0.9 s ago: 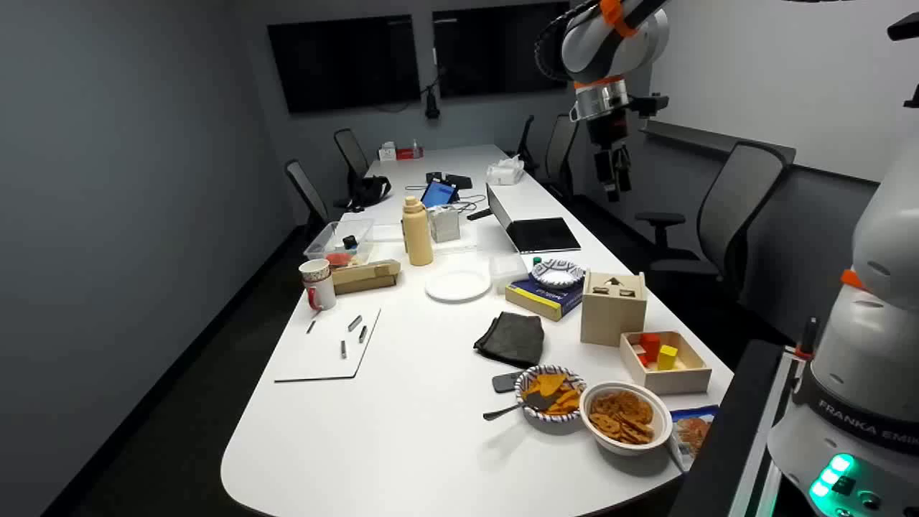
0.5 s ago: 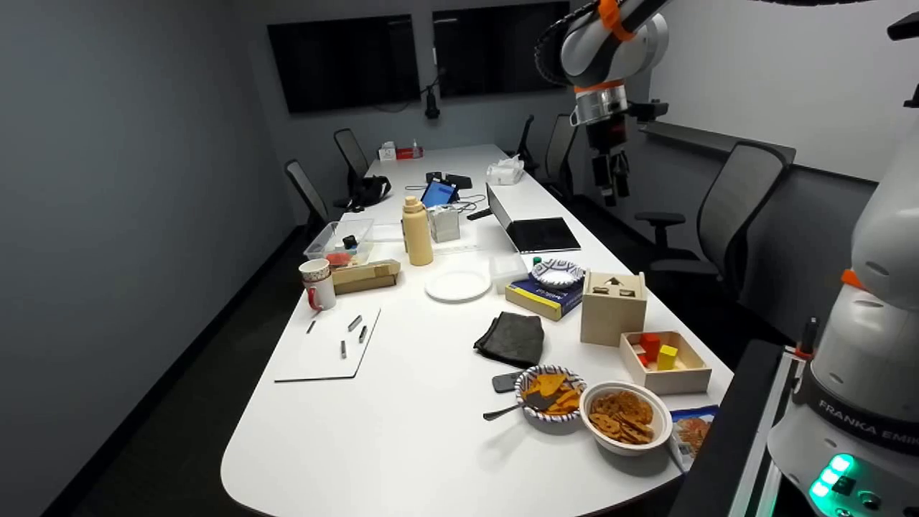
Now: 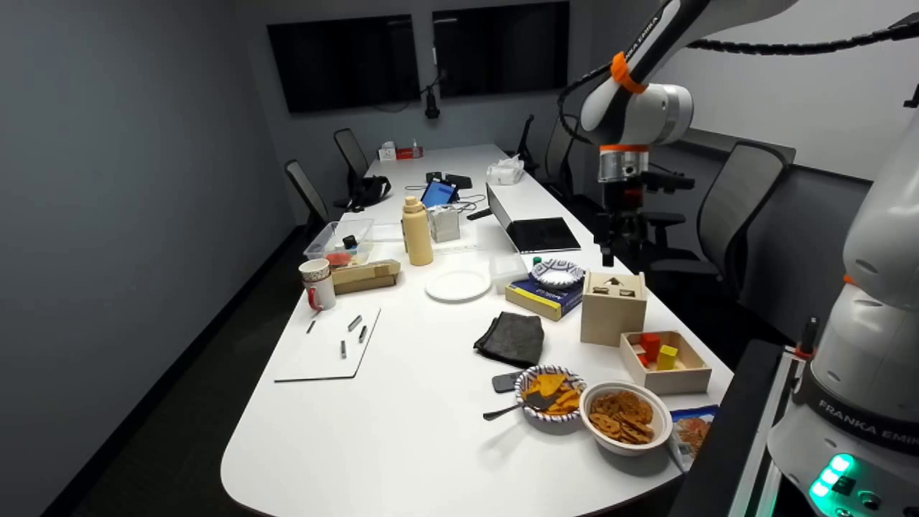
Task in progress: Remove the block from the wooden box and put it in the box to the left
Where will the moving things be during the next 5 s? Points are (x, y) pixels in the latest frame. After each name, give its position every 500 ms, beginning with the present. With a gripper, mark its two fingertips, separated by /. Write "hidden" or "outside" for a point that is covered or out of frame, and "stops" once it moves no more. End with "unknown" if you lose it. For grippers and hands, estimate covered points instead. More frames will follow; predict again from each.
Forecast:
gripper: (633, 262)/(610, 267) (664, 305)/(628, 306) (674, 307)/(631, 302) (691, 327)/(645, 317) (697, 347)/(650, 335) (704, 361)/(657, 347) (699, 361)/(653, 348) (697, 364)/(652, 352) (699, 364)/(654, 352) (695, 360)/(653, 349) (677, 362)/(660, 357)

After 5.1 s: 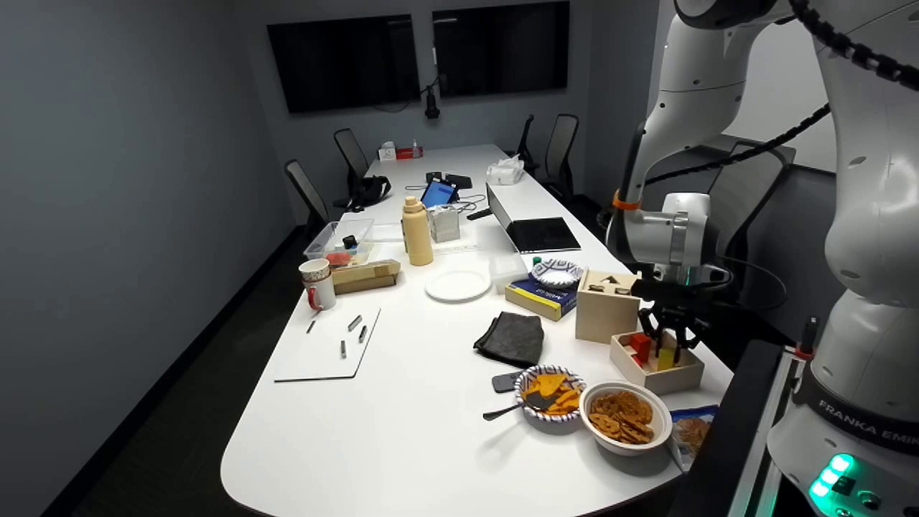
yellow block: (665, 362) (667, 359) (669, 344) (659, 302) (643, 268) (637, 264) (635, 270) (630, 273) (626, 278) (625, 282) (626, 286)
gripper: (675, 361)/(659, 357) (674, 361)/(658, 356) (682, 348)/(665, 345) (668, 302)/(652, 301) (650, 257)/(634, 257) (647, 264)/(631, 263) (645, 269)/(629, 269) (638, 271)/(623, 270) (634, 276)/(620, 275) stops

